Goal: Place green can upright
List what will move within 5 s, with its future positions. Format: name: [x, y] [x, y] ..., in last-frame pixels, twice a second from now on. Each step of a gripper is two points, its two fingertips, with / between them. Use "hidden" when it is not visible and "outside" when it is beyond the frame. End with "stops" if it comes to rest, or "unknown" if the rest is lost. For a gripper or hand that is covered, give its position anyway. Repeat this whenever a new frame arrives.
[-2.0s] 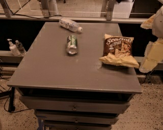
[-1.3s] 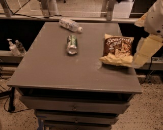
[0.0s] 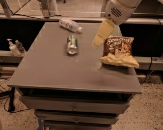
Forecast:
robot gripper: [94, 46]/[111, 20] [92, 45]/[111, 21] [85, 41]/[112, 26] [81, 38]/[111, 29] [78, 36]/[109, 31] [75, 33]/[105, 30] [70, 28]/[100, 27] [63, 26]/[94, 25] [57, 29]/[89, 28] [54, 33]/[86, 33] [55, 37]/[87, 37]

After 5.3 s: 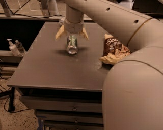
green can: [72, 45] [72, 45] [72, 45] [73, 45] [75, 43] [75, 38] [74, 35] [73, 33] [73, 30] [70, 30] [65, 30]
robot gripper: [56, 40]/[88, 40] [57, 42]/[88, 41] [59, 42]/[86, 41] [64, 43]/[83, 41] [68, 43]/[82, 41] [67, 35]/[81, 34] [66, 32]/[79, 29] [65, 30]/[77, 27] [64, 27]/[76, 25] [61, 27]/[71, 23] [56, 27]/[65, 21]

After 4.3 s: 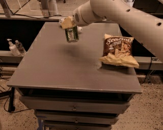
green can: [71, 30] [67, 30] [64, 32] [62, 33] [59, 35] [57, 39] [57, 41] [56, 42] [56, 43] [57, 43] [59, 45]
robot gripper: [62, 27]/[73, 24] [58, 27]/[67, 22] [55, 28]/[64, 22] [52, 30]/[61, 23] [50, 32]/[58, 24] [48, 37]/[57, 27] [48, 39]/[56, 28] [47, 40]/[56, 29] [47, 41]/[56, 30] [47, 41]/[57, 30] [44, 46]/[62, 28]

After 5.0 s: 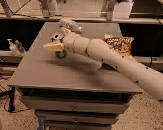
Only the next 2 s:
robot gripper: [44, 46]/[62, 28] [44, 49]/[67, 27] [52, 46]/[76, 22] [64, 40]/[89, 16] [76, 34]/[101, 10]

